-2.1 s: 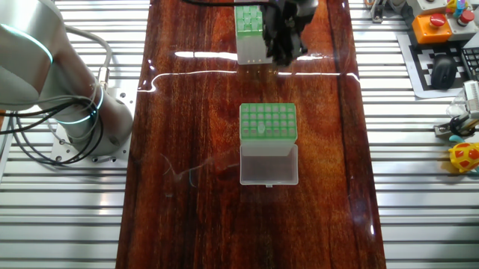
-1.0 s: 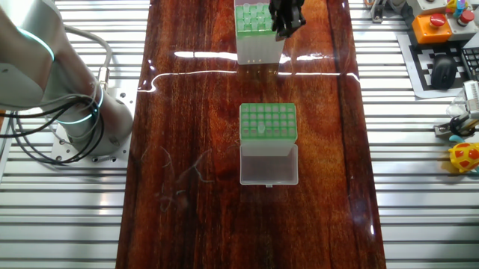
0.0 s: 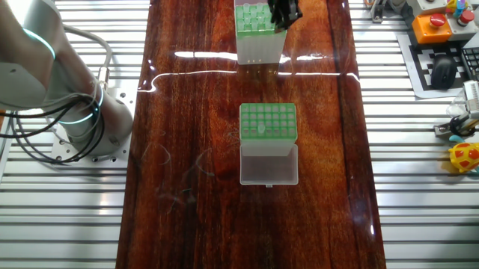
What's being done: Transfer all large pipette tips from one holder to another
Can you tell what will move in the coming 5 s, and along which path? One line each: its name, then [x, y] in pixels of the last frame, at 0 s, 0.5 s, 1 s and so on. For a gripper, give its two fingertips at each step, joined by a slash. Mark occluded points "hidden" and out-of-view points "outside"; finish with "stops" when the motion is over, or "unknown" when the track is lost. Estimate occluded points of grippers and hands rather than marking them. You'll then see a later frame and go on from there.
gripper: [276, 21]/[278, 27] [278, 16]/[279, 22] [280, 15]/[281, 22] [283, 13]/[283, 20] [280, 15]/[280, 22] [280, 15]/[280, 21] [280, 17]/[280, 21] stops

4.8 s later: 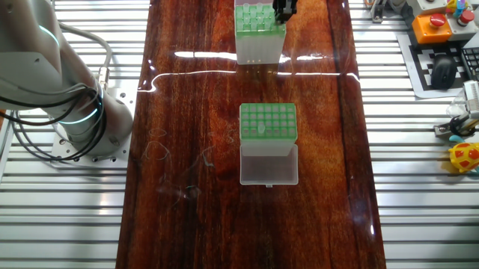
large clear pipette tip: [274, 34] [274, 34] [274, 34] [274, 34] [274, 34] [274, 29] [274, 21] [272, 10] [272, 7] stops
gripper: [277, 17]/[277, 24] [276, 17]/[277, 24] [276, 17]/[276, 24] [275, 17]/[276, 24] [276, 18]/[276, 22] [276, 12]/[276, 15] [278, 2]/[278, 5] outside outside outside outside

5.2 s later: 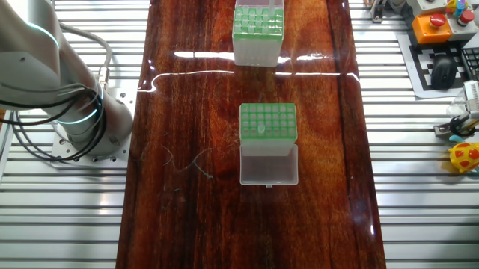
large clear pipette tip: [271, 5] [271, 5] [273, 6] [273, 5] [269, 14] [267, 21] [263, 45] [260, 64] [261, 80] [263, 91] [262, 94]
gripper: outside outside outside outside outside [268, 2]/[270, 5] [263, 31]/[265, 34] [260, 45]/[262, 49] [262, 61]/[264, 65] [266, 71]/[268, 74] [265, 75]/[267, 79]

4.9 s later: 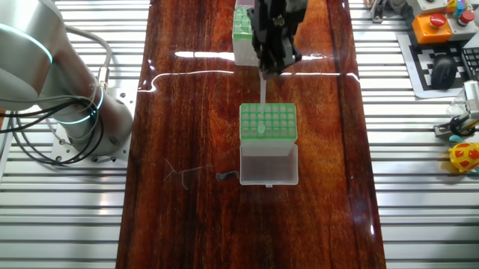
large clear pipette tip: [263, 92] [260, 104] [259, 108] [258, 108] [254, 110] [254, 113] [254, 120] [255, 129] stops
gripper: [265, 75]/[267, 79] [260, 86]/[263, 90] [258, 86]/[260, 90] [258, 85]/[260, 89] [253, 88]/[255, 92] [256, 92]/[258, 95] [258, 99]/[260, 103] [253, 92]/[262, 108] stops

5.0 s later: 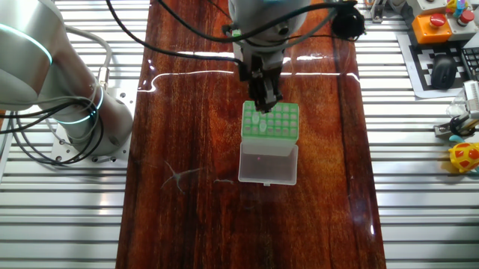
gripper: [255, 92]/[261, 108] [257, 96]/[259, 104] [261, 72]/[264, 79] [263, 55]/[265, 62] [266, 37]/[268, 45] [268, 23]/[271, 34] [268, 18]/[270, 25] [272, 4]/[273, 10] [272, 3]/[273, 10] [277, 5]/[278, 11] [276, 7]/[277, 13]

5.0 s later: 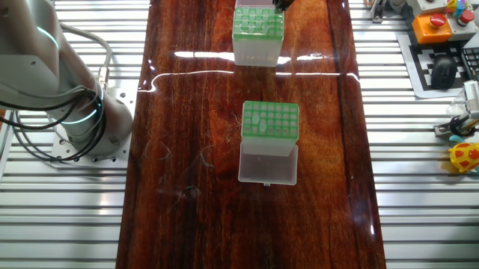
large clear pipette tip: [271, 28] [271, 28] [271, 28] [271, 28] [270, 24] [269, 16] [268, 10] [269, 9] [268, 5] stops
gripper: [276, 7]/[277, 13] [272, 9]/[274, 15] [273, 9]/[274, 16] [273, 11]/[274, 14] [272, 7]/[273, 10] outside outside outside outside outside outside

